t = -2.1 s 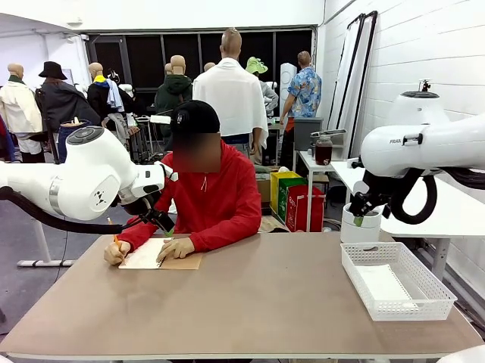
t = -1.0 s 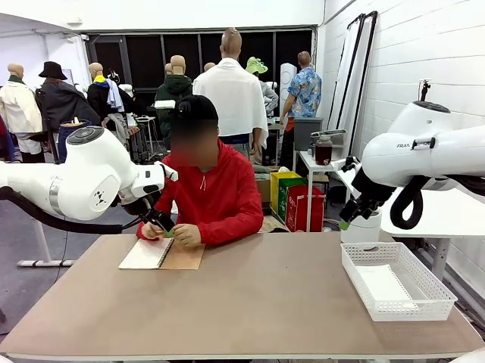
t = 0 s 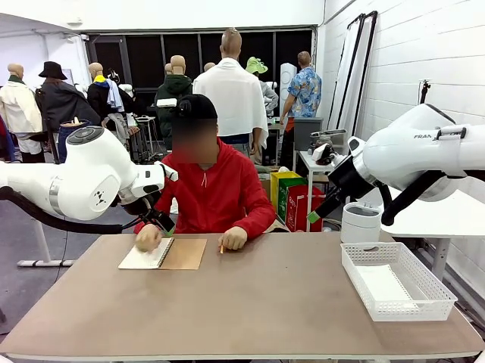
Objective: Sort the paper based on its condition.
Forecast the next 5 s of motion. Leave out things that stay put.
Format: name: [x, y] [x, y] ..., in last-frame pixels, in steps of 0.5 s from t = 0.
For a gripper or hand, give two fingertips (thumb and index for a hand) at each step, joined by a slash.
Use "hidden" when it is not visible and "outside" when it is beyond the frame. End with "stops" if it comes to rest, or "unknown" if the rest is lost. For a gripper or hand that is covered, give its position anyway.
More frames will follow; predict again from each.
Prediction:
white notebook sheet: [147, 253] [147, 253] [147, 253] [147, 251] [149, 250] [152, 248] [159, 242] [168, 228] [176, 218] [177, 214] [182, 214]
orange pencil: [223, 242] [224, 250] stops
hand on the left: [157, 243]/[151, 250] [138, 257]/[141, 263] [129, 259]/[139, 265] [136, 255]/[145, 260] [152, 253]/[151, 264] [155, 253]/[158, 261] [169, 243]/[167, 249] [181, 225]/[183, 232] [187, 211]/[192, 218] [185, 202]/[183, 209] [178, 201]/[175, 208]
hand on the right: [221, 238]/[221, 247] [218, 246]/[225, 250] [216, 247]/[228, 252] [196, 235]/[206, 241] [174, 247]/[169, 259] [176, 248]/[171, 260] [180, 250]/[174, 264] [181, 250]/[174, 264] [181, 250]/[174, 264] [189, 219]/[179, 235] [196, 212]/[191, 223]

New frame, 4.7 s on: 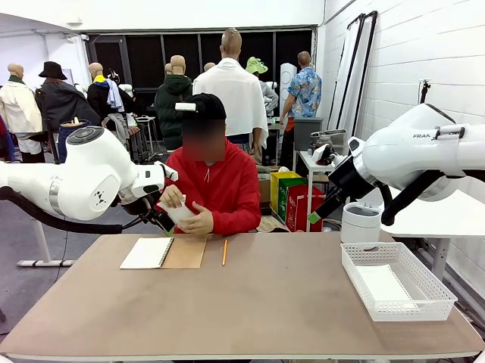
white notebook sheet: [177, 213] [185, 215] [188, 215] [187, 211] [189, 207] [190, 208] [193, 207] [195, 206] [195, 207] [206, 218] [237, 248]
hand on the left: [183, 199]/[178, 206] [175, 202]/[172, 209] [176, 205]/[173, 213] [187, 209]/[183, 217] [191, 211]/[194, 221] [189, 205]/[201, 219] [192, 200]/[201, 211] [194, 195]/[202, 205] [194, 193]/[203, 200] [194, 197]/[197, 200] [191, 212]/[185, 217]
hand on the right: [193, 203]/[182, 220] [198, 218]/[197, 226] [198, 220]/[201, 222] [192, 205]/[193, 209] [186, 198]/[187, 203] [185, 196]/[184, 203] [190, 193]/[188, 202] [195, 190]/[187, 200] [198, 192]/[179, 205] [202, 203]/[190, 219] [217, 226]/[224, 234]

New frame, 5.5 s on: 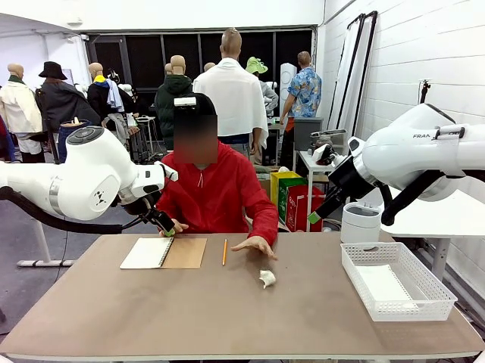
orange pencil: [225, 253] [225, 253] [225, 253] [225, 253] [189, 225] [156, 232] [139, 243] stops
right gripper: [310, 220]/[311, 215] [306, 227]/[307, 221] [301, 234]/[303, 227] [290, 249]/[292, 240] [287, 259]/[289, 248] [285, 264]/[287, 253] [280, 271]/[282, 259] [272, 278]/[274, 266] [269, 281]/[272, 269] [268, 286]/[270, 274] [266, 290]/[269, 278]
hand on the left: [187, 226]/[173, 233] [185, 225]/[173, 233] [183, 223]/[174, 232] [182, 225]/[173, 233] [179, 221]/[176, 229] [159, 236]/[161, 244] [147, 249]/[151, 257] [150, 252]/[153, 259] stops
hand on the right: [232, 249]/[258, 249] [227, 243]/[246, 246] [222, 237]/[234, 243] [221, 241]/[228, 244] [192, 216]/[194, 223] [173, 227]/[171, 238] [164, 241]/[159, 255] [164, 239]/[158, 258] stops

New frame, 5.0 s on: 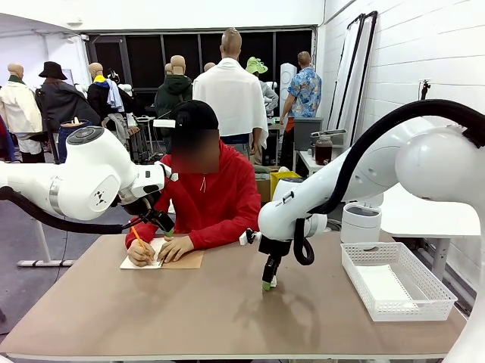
white notebook sheet: [270, 281] [281, 260] [293, 239] [304, 221] [312, 215] [320, 209] [335, 202] [354, 200] [360, 200] stops
orange pencil: [141, 243] [138, 242] [134, 241] [131, 240] [130, 240] [128, 240] [126, 240] [125, 240] [123, 240] [120, 240] [117, 240]
right gripper: [266, 290]/[269, 278] [277, 267]/[280, 259] [288, 245]/[292, 239] [299, 226]/[303, 222] [307, 220]/[311, 216] [315, 213]/[319, 209] [330, 206]/[335, 203] [350, 203]/[356, 200] [356, 203]/[362, 200] stops
hand on the left: [149, 253]/[152, 260] [146, 253]/[148, 260] [143, 253]/[145, 260] [141, 253]/[141, 259] [138, 253]/[139, 260] [136, 254]/[137, 260] [134, 254]/[135, 260] [133, 254]/[134, 260] [130, 253]/[132, 259] [127, 254]/[129, 260] [124, 254]/[125, 260]

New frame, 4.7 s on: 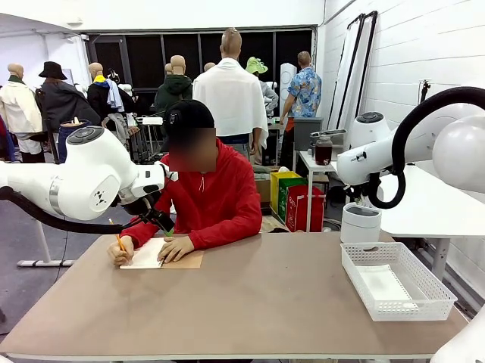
white notebook sheet: [147, 253] [147, 253] [147, 253] [147, 253] [147, 253] [147, 253] [147, 252] [148, 251] [149, 250] [154, 246] [163, 237]
orange pencil: [119, 240] [116, 240] [119, 240] [149, 242] [188, 248] [226, 253] stops
right gripper: [357, 203]/[363, 200] [359, 204]/[365, 201] [360, 205]/[366, 203] [358, 207]/[366, 205] [353, 208]/[368, 204] [349, 208]/[371, 203] [349, 207]/[371, 203] [349, 207]/[371, 202] [349, 206]/[371, 202] [346, 206]/[367, 202] [326, 204]/[346, 201]
hand on the left: [127, 254]/[128, 260] [123, 254]/[124, 260] [124, 253]/[124, 258] [138, 247]/[135, 252] [134, 255]/[134, 259] [129, 263]/[133, 267] [134, 260]/[140, 265] [140, 256]/[145, 262] [147, 253]/[150, 265] [157, 250]/[158, 258] [175, 236]/[176, 242]
hand on the right: [164, 240]/[158, 260] [164, 240]/[158, 260] [166, 238]/[158, 258] [175, 234]/[167, 250] [198, 242]/[198, 250] [222, 249]/[228, 250] [206, 249]/[210, 253] [189, 249]/[187, 257] [174, 249]/[170, 261] stops

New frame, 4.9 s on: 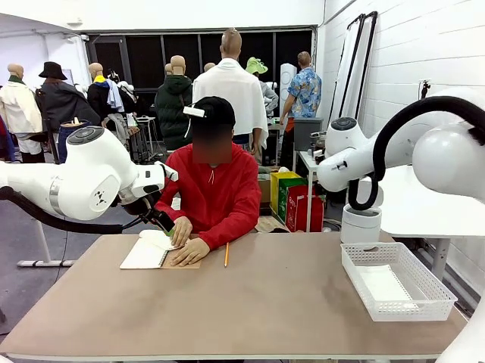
white notebook sheet: [161, 240] [173, 228] [181, 218] [183, 211] [184, 210] [187, 211] [190, 211] [191, 204] [199, 207] [223, 215] [240, 214]
right gripper: [330, 203]/[351, 200] [307, 206]/[325, 203] [298, 207]/[314, 204] [294, 204]/[310, 201] [291, 205]/[304, 202] [289, 210]/[299, 206] [288, 214]/[296, 209] [288, 214]/[296, 208] [289, 213]/[296, 208] [289, 213]/[296, 208] [292, 209]/[316, 213]
hand on the left: [172, 238]/[173, 245] [184, 225]/[187, 232] [192, 208]/[197, 216] [189, 196]/[188, 203] [180, 201]/[176, 208] [172, 217]/[168, 223] [168, 227]/[165, 232] [181, 215]/[178, 220] [185, 204]/[189, 216] [191, 217]/[192, 226] [192, 219]/[193, 227]
hand on the right: [177, 250]/[171, 263] [178, 250]/[171, 264] [178, 250]/[171, 264] [190, 219]/[180, 235] [199, 206]/[192, 219] [200, 218]/[200, 225] [202, 226]/[206, 228] [205, 218]/[203, 221] [211, 214]/[205, 219] [232, 215]/[224, 221] [239, 213]/[235, 222]

